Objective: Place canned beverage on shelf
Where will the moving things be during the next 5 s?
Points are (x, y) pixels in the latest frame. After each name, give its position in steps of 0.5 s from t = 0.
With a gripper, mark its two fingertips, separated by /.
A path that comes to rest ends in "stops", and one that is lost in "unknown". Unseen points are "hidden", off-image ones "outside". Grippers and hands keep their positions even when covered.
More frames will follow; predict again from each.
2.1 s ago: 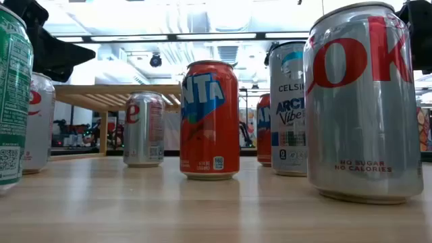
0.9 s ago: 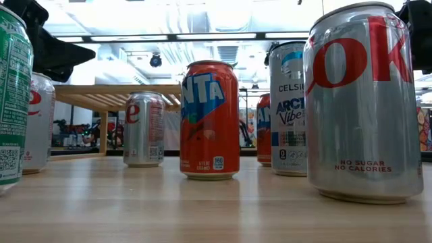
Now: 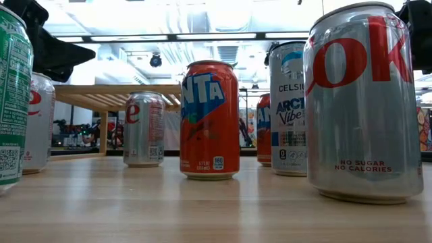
robot's left gripper: (93, 55)/(93, 55) (94, 31)/(94, 31) outside outside outside outside outside outside outside outside outside
robot's right gripper: (336, 74)/(336, 74) (336, 74)/(336, 74) (334, 60)/(334, 60) (337, 26)/(337, 26) outside (307, 7)/(307, 7) (338, 31)/(338, 31) (353, 50)/(353, 50) (352, 52)/(352, 52) (344, 60)/(344, 60) (351, 15)/(351, 15)

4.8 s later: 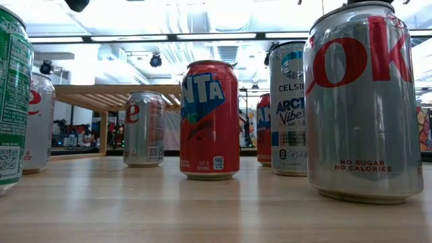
robot's right gripper: (346, 37)/(346, 37) outside outside outside outside outside outside outside outside outside outside

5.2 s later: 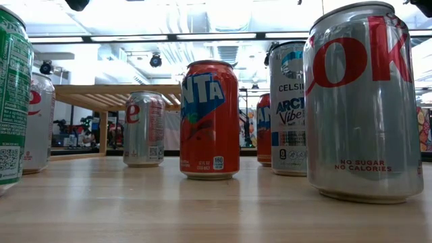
green Sprite can: hidden hidden hidden hidden (334, 0) (304, 1) (253, 3) (238, 20) (225, 31) (215, 38) (212, 44)
robot's right gripper: outside outside outside outside outside outside outside (241, 9)/(244, 16) (227, 21)/(230, 26) (217, 26)/(220, 29) (204, 29)/(208, 32)

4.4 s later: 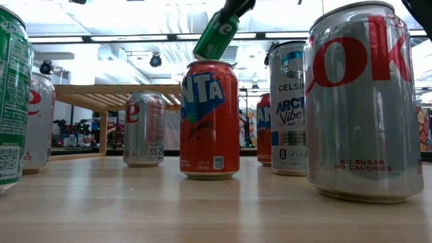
green Sprite can: (216, 37) (213, 43) (210, 49) (207, 55) (206, 59) (204, 62) stops
robot's left gripper: outside outside outside outside outside outside (157, 8)/(159, 6) (160, 24)/(168, 19) stops
robot's right gripper: (220, 25)/(223, 29) (204, 26)/(208, 30) (209, 35)/(213, 38) (212, 42)/(216, 45) (209, 51)/(214, 53) stops

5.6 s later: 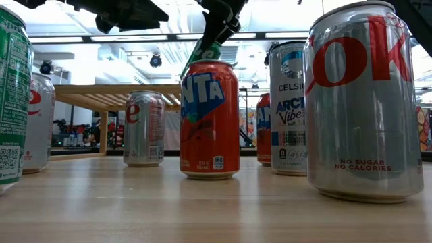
robot's left gripper: (160, 25)/(168, 20) (160, 25)/(168, 20) (160, 25)/(168, 20) (160, 25)/(168, 20) (170, 8)/outside outside (179, 9)/(179, 9) (177, 24)/(177, 24) (174, 44)/(174, 44) stops
robot's right gripper: (203, 49)/(209, 51) (201, 48)/(208, 51) (198, 46)/(205, 48) (201, 32)/(209, 36) outside outside/(209, 2) (215, 40)/(215, 40) (213, 38)/(213, 38) (216, 44)/(216, 44) (210, 55)/(210, 55) (204, 54)/(204, 54)

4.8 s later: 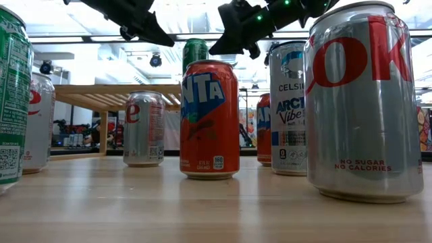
robot's left gripper: (172, 46)/(172, 46) (173, 46)/(173, 46) (173, 46)/(173, 46) (173, 46)/(173, 46) (173, 45)/(173, 45) (173, 45)/(173, 45) (174, 44)/(174, 44) (191, 39)/(191, 39) (202, 46)/(202, 46) (211, 53)/(211, 53) (205, 57)/(205, 57)
robot's right gripper: (208, 52)/(208, 52) (205, 57)/(205, 57) (203, 54)/(203, 54) (205, 61)/(205, 61) (200, 58)/(200, 58) (201, 59)/(201, 59) (206, 60)/(206, 60) (202, 60)/(202, 60) (223, 44)/(223, 44) (229, 37)/(229, 37) (227, 44)/(227, 44)

